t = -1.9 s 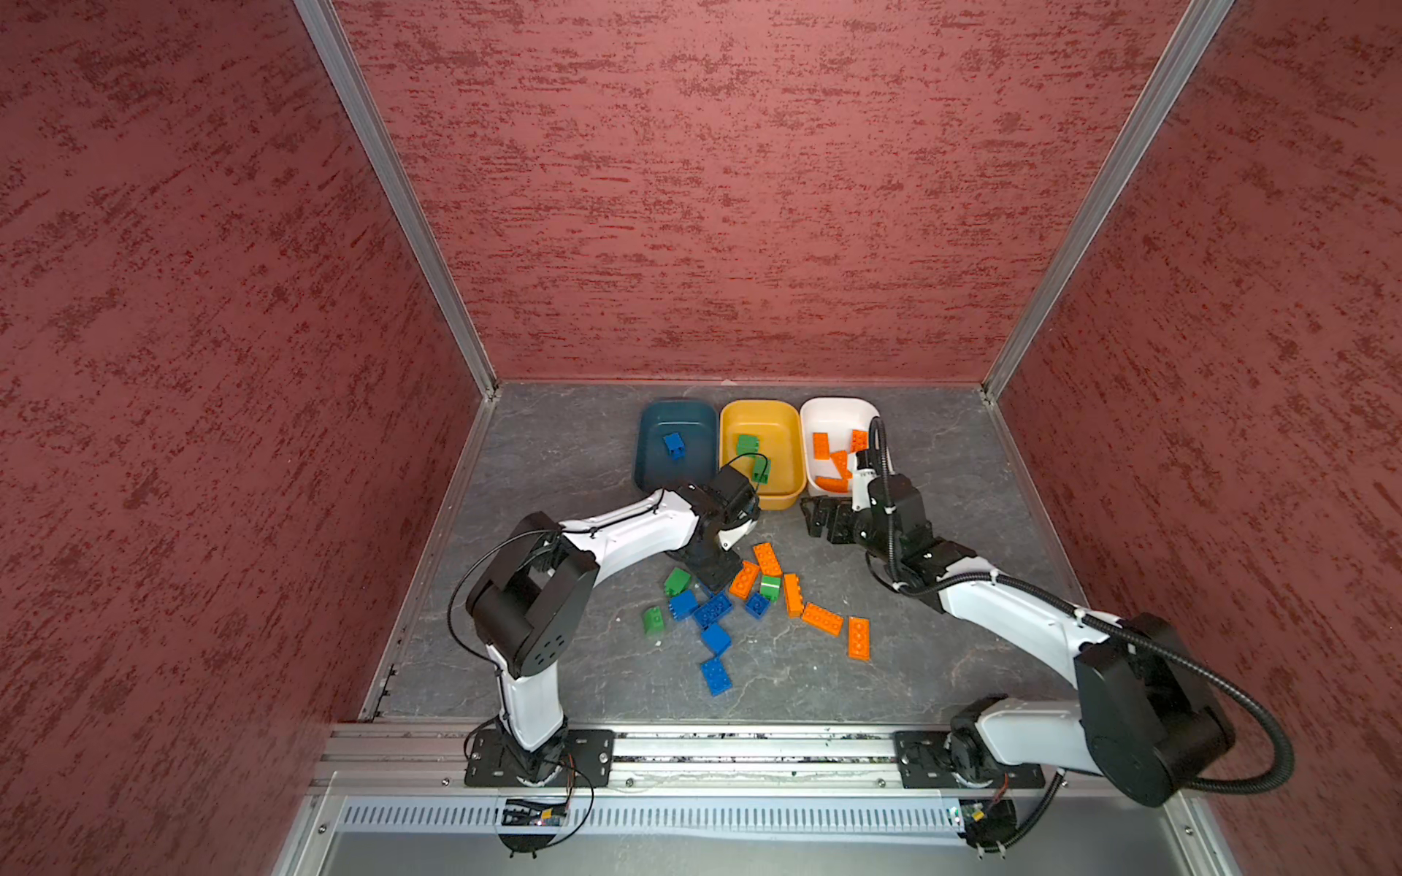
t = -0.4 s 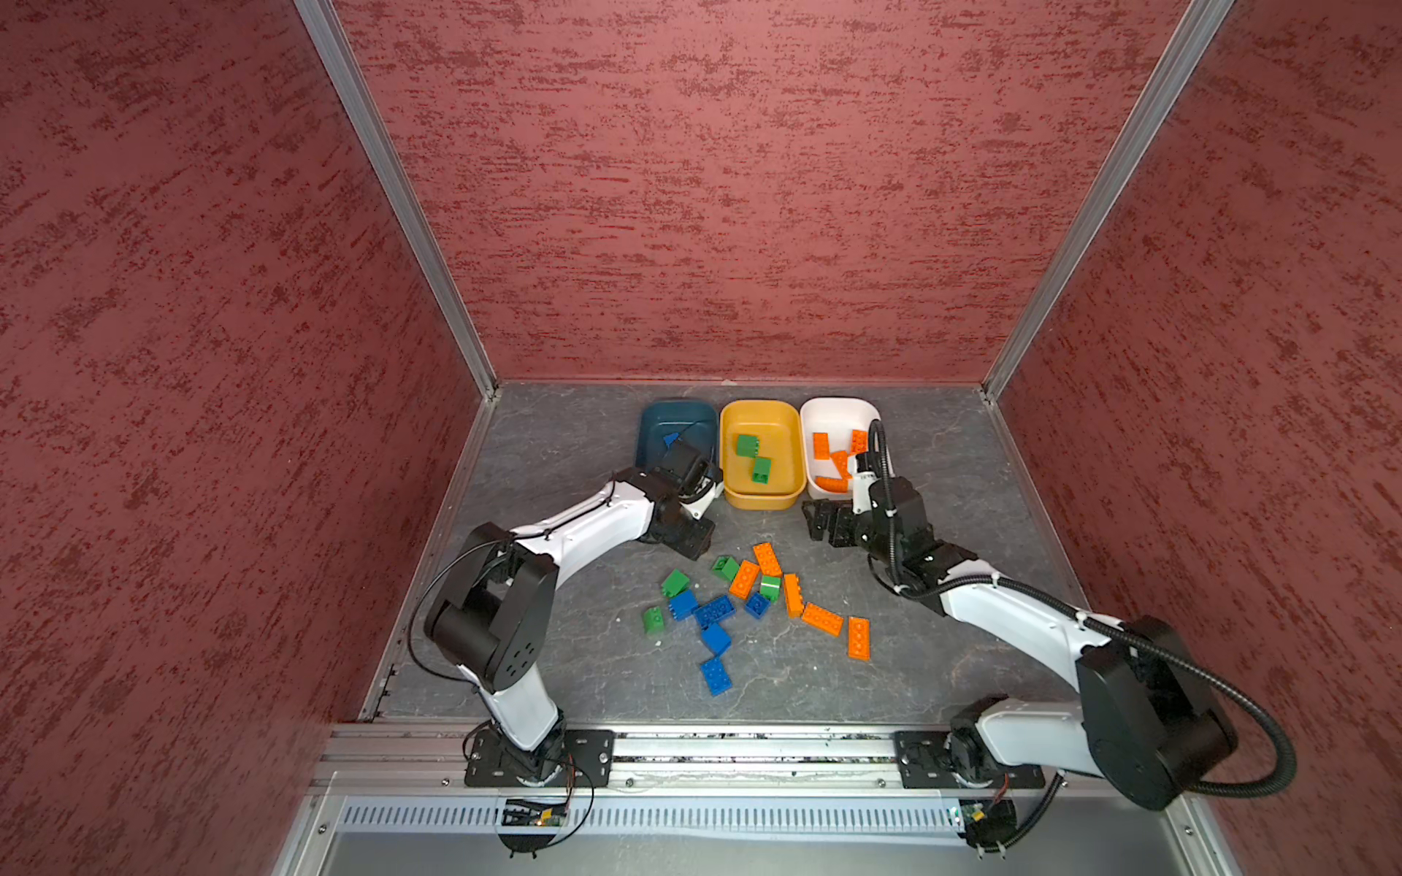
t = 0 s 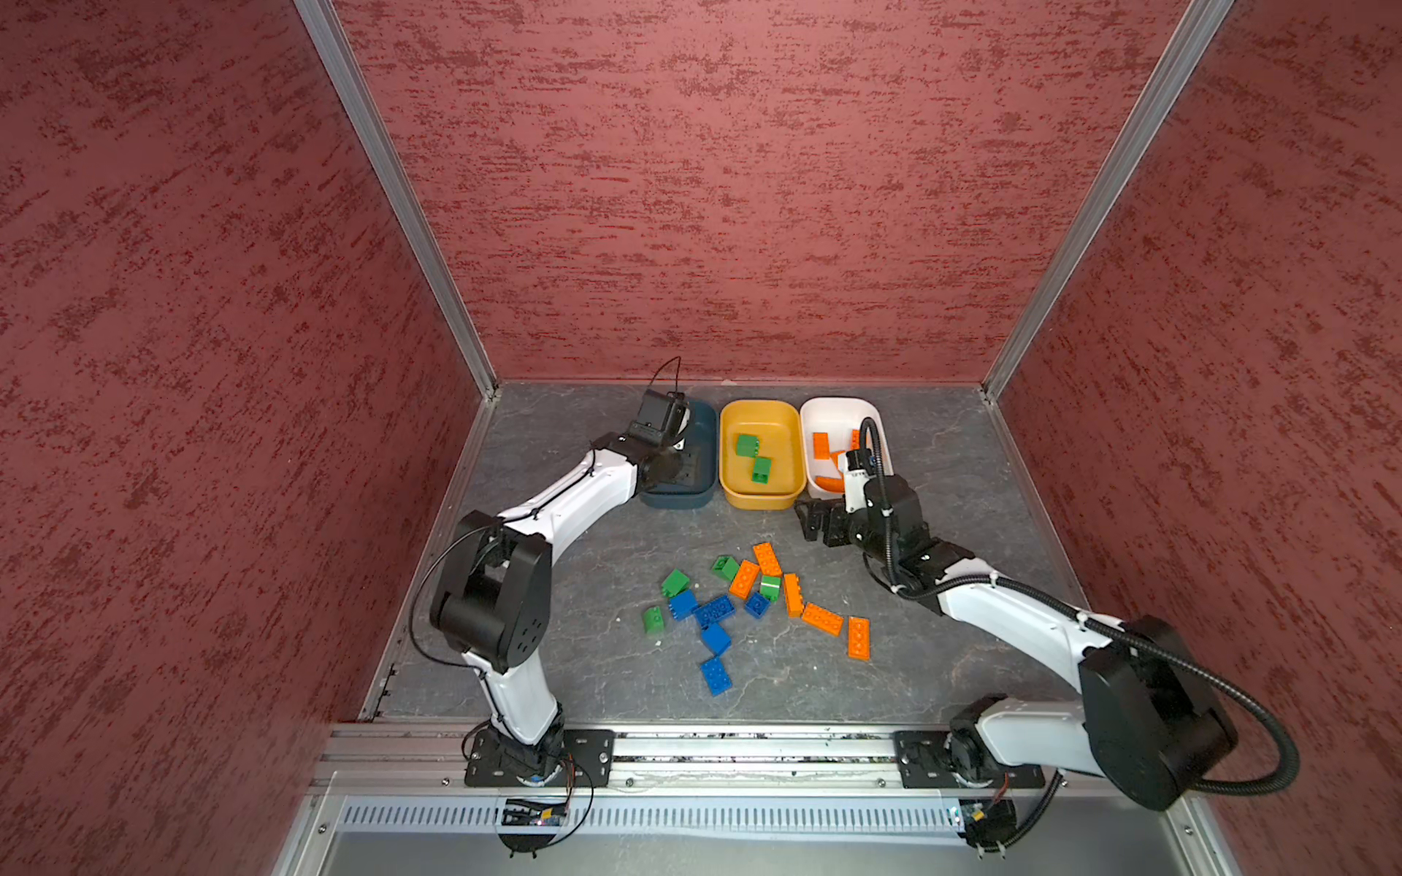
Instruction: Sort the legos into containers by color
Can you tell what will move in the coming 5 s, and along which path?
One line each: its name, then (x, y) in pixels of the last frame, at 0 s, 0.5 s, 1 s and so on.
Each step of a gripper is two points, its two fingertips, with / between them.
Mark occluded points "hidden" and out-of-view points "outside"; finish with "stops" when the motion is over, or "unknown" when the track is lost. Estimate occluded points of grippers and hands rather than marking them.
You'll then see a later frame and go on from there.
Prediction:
long orange brick: (793, 593) (793, 593) (793, 593) (793, 593) hidden hidden (819, 517) (829, 468) stops
robot's left gripper: (673, 463)/(694, 465) (671, 449)/(706, 449) (674, 445)/(723, 445) (664, 445)/(714, 444) (658, 440)/(709, 438) (657, 440)/(708, 437) (660, 439)/(711, 438) (684, 443)/(735, 448) (692, 456)/(742, 464) (687, 454)/(739, 459) (679, 459)/(730, 462)
robot's right gripper: (795, 505)/(840, 500) (792, 510)/(838, 500) (775, 540)/(818, 522) (764, 590)/(806, 567) (775, 600)/(805, 585) (785, 597)/(799, 590) (812, 530)/(823, 526) (832, 453)/(843, 454) (819, 456)/(847, 457) (776, 519)/(814, 518) (756, 555)/(786, 550)

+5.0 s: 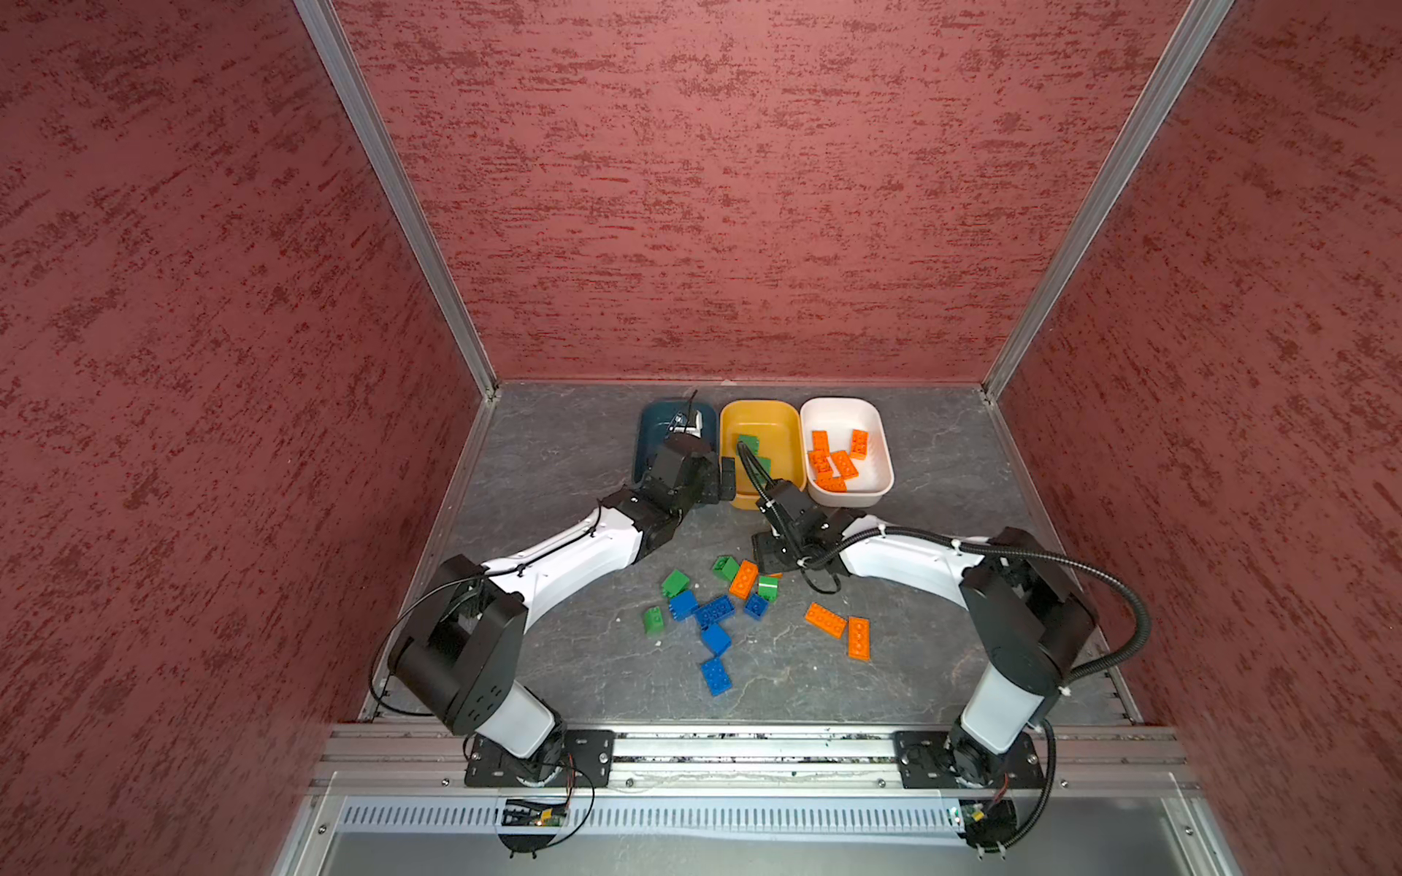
robot's left gripper: (679, 459)/(730, 463) (677, 460)/(729, 462) (676, 463)/(728, 466) (685, 475)/(736, 484) (724, 514)/(769, 541) (754, 565)/(775, 582) (760, 591)/(780, 602) (754, 586)/(781, 600) (753, 576)/(782, 589) (758, 572)/(773, 579) (745, 458)/(761, 461)
robot's right gripper: (757, 555)/(788, 549) (765, 558)/(781, 555) (810, 509)/(826, 509) (844, 472)/(859, 475) (835, 455)/(860, 459) (838, 446)/(886, 456) (845, 445)/(894, 455) (845, 444)/(894, 455) (847, 444)/(896, 454) (848, 444)/(896, 454) (854, 434)/(904, 445)

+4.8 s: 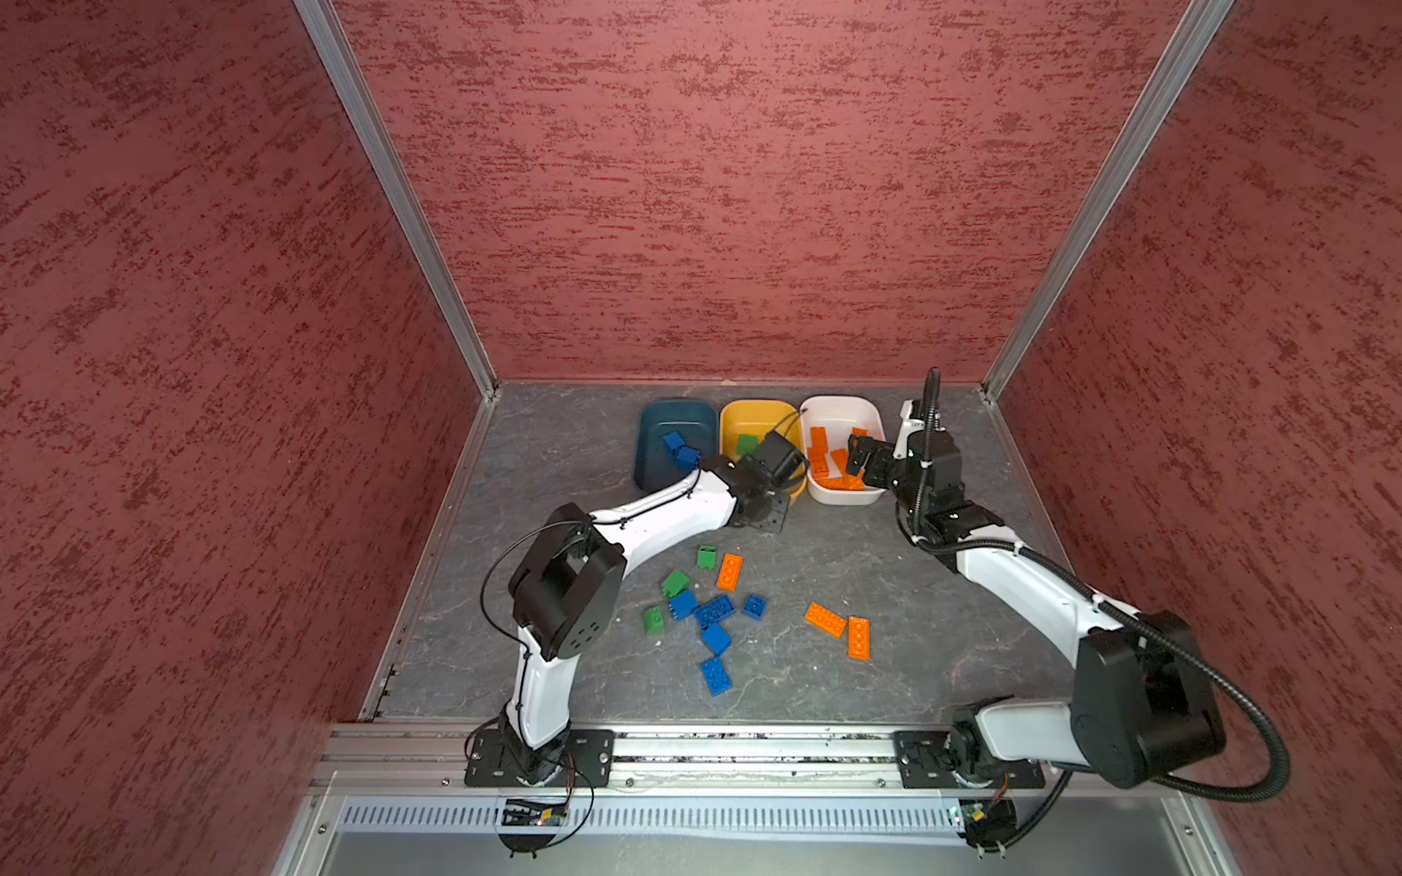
green square brick: (708, 556) (708, 556) (708, 556) (708, 556) hidden hidden hidden hidden (771, 456) hidden hidden
robot's left gripper: (754, 508)/(770, 513) (747, 455)/(762, 457) (737, 451)/(774, 454) (720, 463)/(771, 472) (682, 532)/(731, 544) (691, 553)/(716, 559) (711, 533)/(726, 537) (756, 441)/(771, 444) (772, 426)/(792, 431) (764, 438)/(811, 452) (722, 427)/(773, 431)
robot's right gripper: (852, 438)/(901, 449) (865, 442)/(913, 457) (858, 452)/(906, 467) (807, 472)/(850, 477) (786, 479)/(831, 482) (790, 477)/(835, 481) (796, 477)/(842, 480) (814, 536)/(860, 539) (810, 575)/(855, 577) (801, 596)/(849, 594) (799, 626)/(839, 613)

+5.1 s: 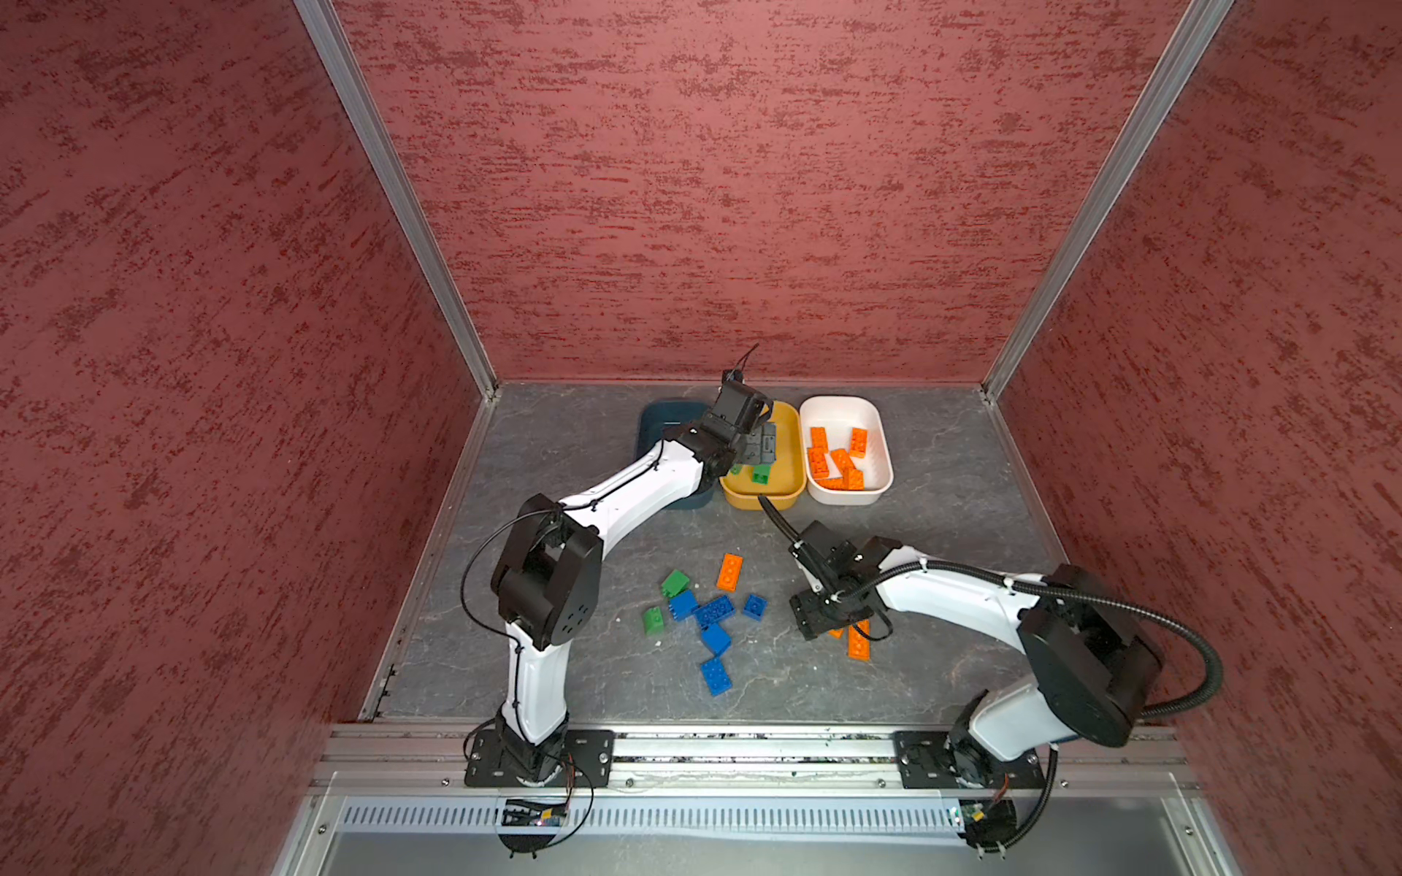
long orange brick: (826, 620) hidden hidden (821, 453) stops
blue square brick: (756, 604) (756, 604) (756, 604) (756, 604) (756, 604) (756, 604) hidden hidden hidden hidden (697, 460)
robot's left gripper: (714, 434)/(765, 436) (702, 436)/(753, 434) (701, 439)/(752, 438) (687, 458)/(739, 457) (678, 493)/(730, 497) (705, 527)/(752, 545) (740, 588)/(768, 604) (745, 603)/(767, 617) (745, 581)/(760, 590) (690, 463)/(706, 464) (669, 425)/(694, 421)
robot's right gripper: (801, 626)/(838, 612) (820, 616)/(836, 611) (817, 551)/(834, 548) (830, 449)/(845, 449) (816, 440)/(851, 440) (827, 446)/(876, 453) (844, 437)/(892, 451) (844, 437)/(892, 450) (835, 441)/(882, 452) (819, 440)/(864, 448) (822, 440)/(867, 448)

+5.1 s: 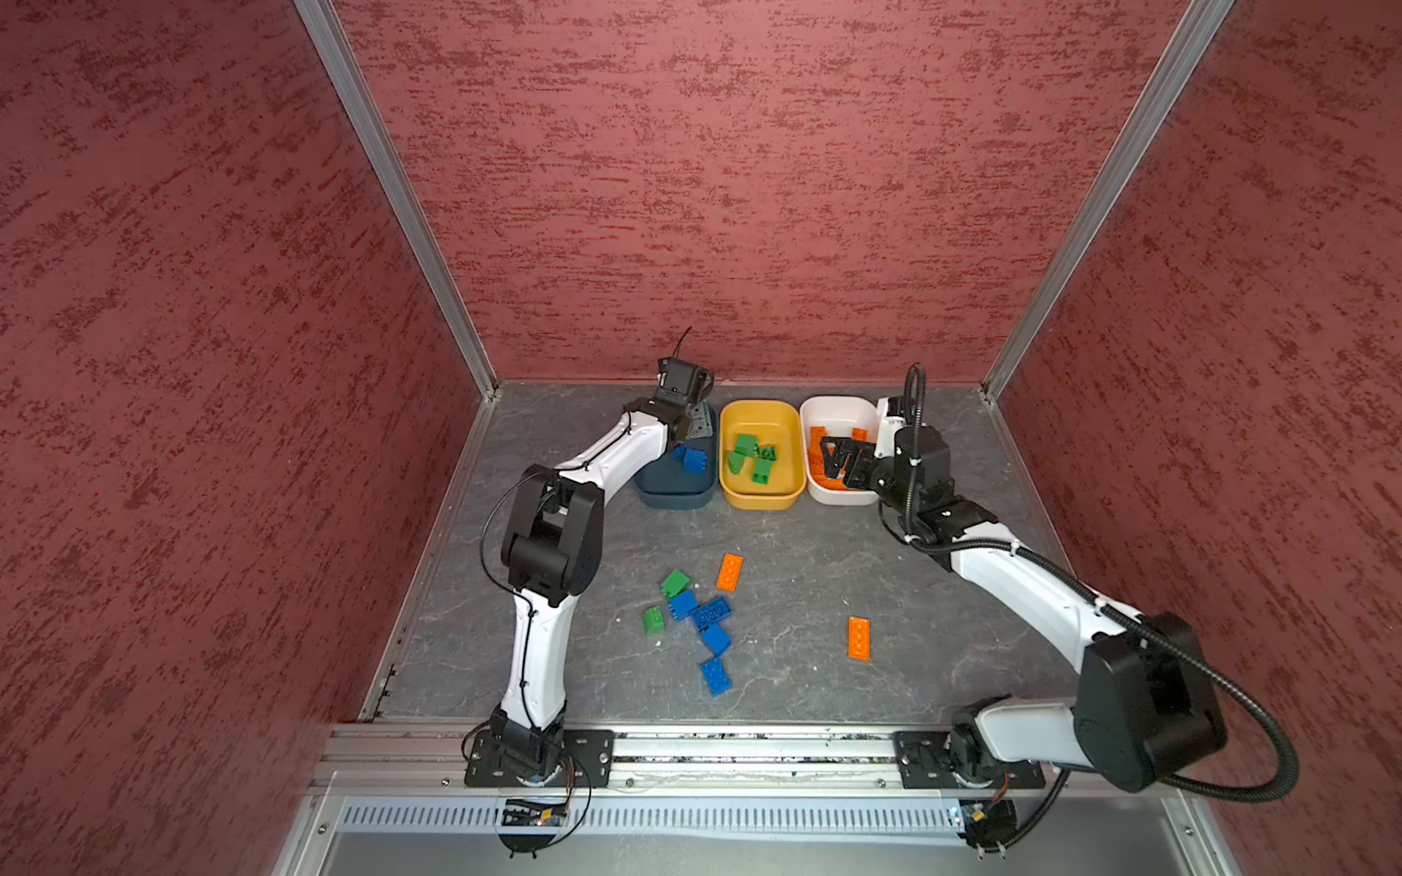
robot's left gripper: (666, 424)/(700, 418) (663, 448)/(713, 445) (668, 514)/(718, 522) (668, 588)/(704, 600) (673, 604)/(702, 615) (680, 596)/(707, 607) (666, 588)/(691, 592) (682, 581)/(700, 584) (685, 464)/(701, 464) (680, 425)/(695, 425) (660, 443)/(682, 441)
robot's right gripper: (823, 441)/(868, 448) (815, 453)/(860, 459) (800, 477)/(844, 479) (789, 490)/(833, 488) (787, 491)/(831, 489) (788, 490)/(832, 489) (786, 488)/(830, 487) (783, 492)/(826, 490) (785, 489)/(829, 486) stops

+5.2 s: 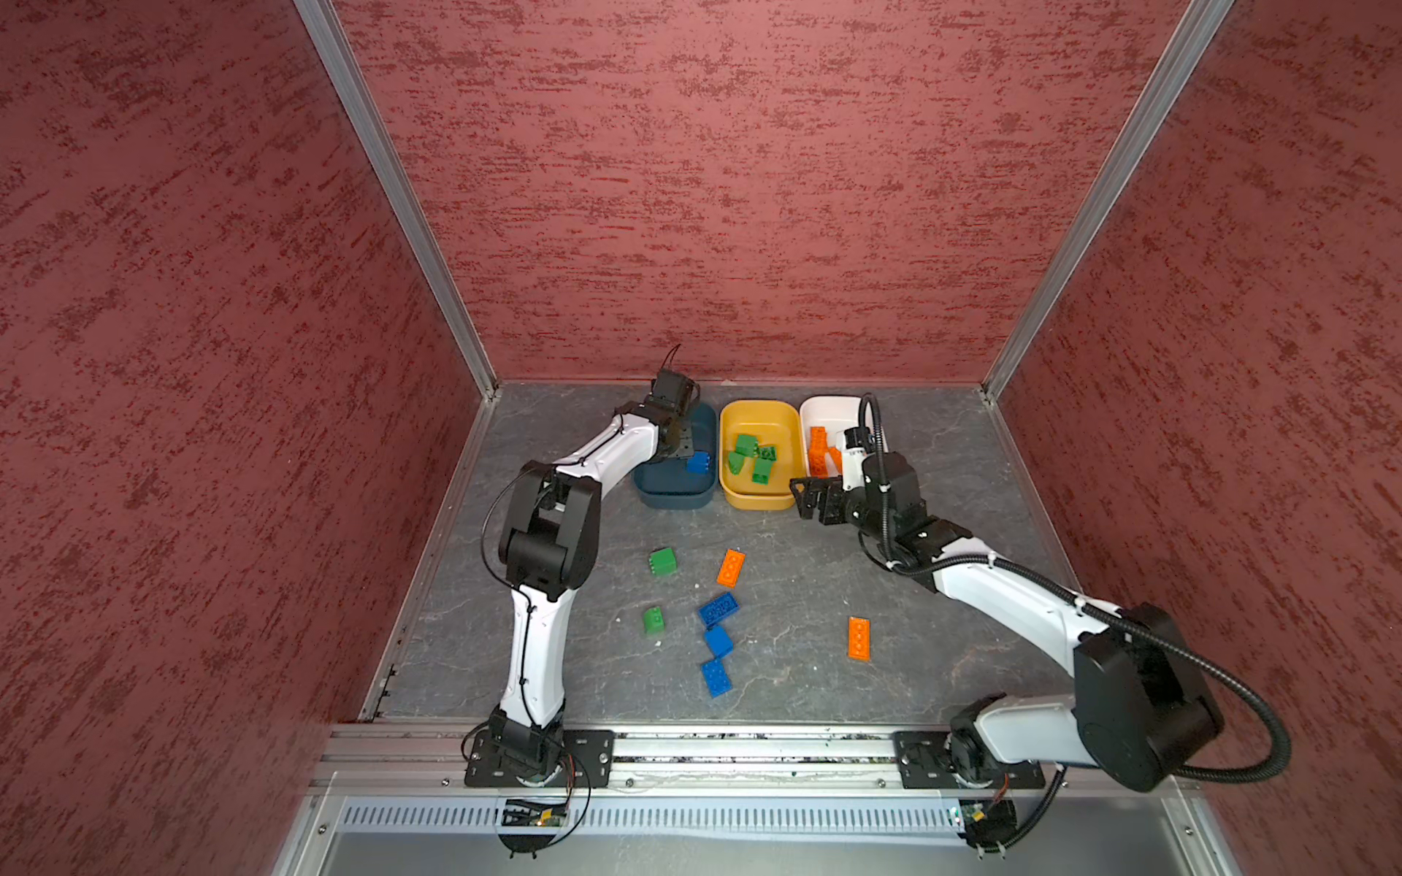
long orange brick: (729, 567) (729, 567) (729, 567) (729, 567) (729, 567) (729, 567) (729, 567) hidden hidden hidden (830, 466)
robot's left gripper: (656, 448)/(682, 445) (664, 425)/(690, 423) (673, 431)/(687, 431) (684, 432)/(704, 434) (674, 433)/(714, 436) (623, 470)/(673, 461) (599, 477)/(649, 460) (600, 479)/(650, 462) (619, 483)/(670, 471) (619, 532)/(669, 518) (638, 551)/(686, 539)
robot's right gripper: (791, 483)/(836, 480) (791, 484)/(836, 480) (792, 483)/(838, 480) (794, 481)/(839, 478) (771, 515)/(814, 501) (725, 557)/(772, 543) (711, 571)/(755, 554) (738, 572)/(756, 565) (794, 502)/(810, 499) (841, 450)/(862, 453) (831, 447)/(880, 455)

